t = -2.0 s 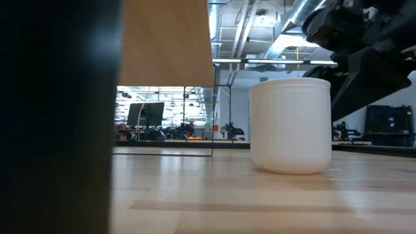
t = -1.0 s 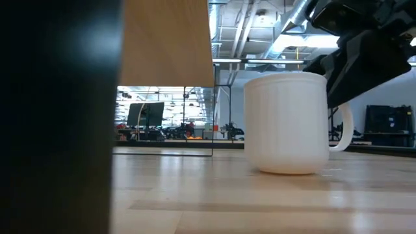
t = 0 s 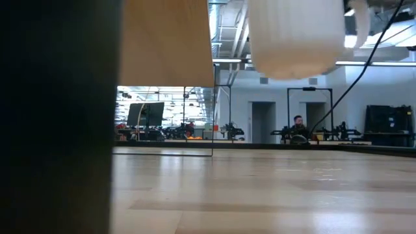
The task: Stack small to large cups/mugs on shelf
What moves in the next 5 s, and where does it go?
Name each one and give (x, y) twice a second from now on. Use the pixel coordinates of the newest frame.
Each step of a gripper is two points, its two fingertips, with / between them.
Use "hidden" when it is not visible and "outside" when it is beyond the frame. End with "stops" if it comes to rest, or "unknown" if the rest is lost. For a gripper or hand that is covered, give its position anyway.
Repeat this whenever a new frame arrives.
robot's right gripper: (342, 5)/(333, 12) outside outside outside outside outside outside outside outside outside outside

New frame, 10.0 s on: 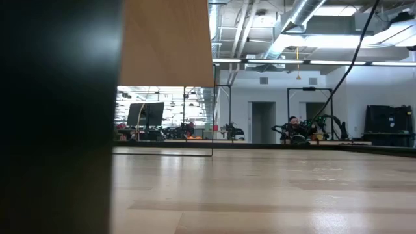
robot's left gripper: (117, 66)/(114, 60) (117, 66)/(114, 60) (117, 66)/(114, 60) (117, 66)/(113, 60) (117, 66)/(113, 59) (117, 65)/(113, 60) (117, 65)/(113, 60) (118, 65)/(114, 61) (118, 62)/(114, 60) stops
robot's right gripper: outside outside outside (316, 5)/(320, 8) (287, 20)/(288, 23) (302, 41)/(302, 46) (317, 47)/(315, 52) (323, 50)/(321, 55) (320, 65)/(319, 68) stops

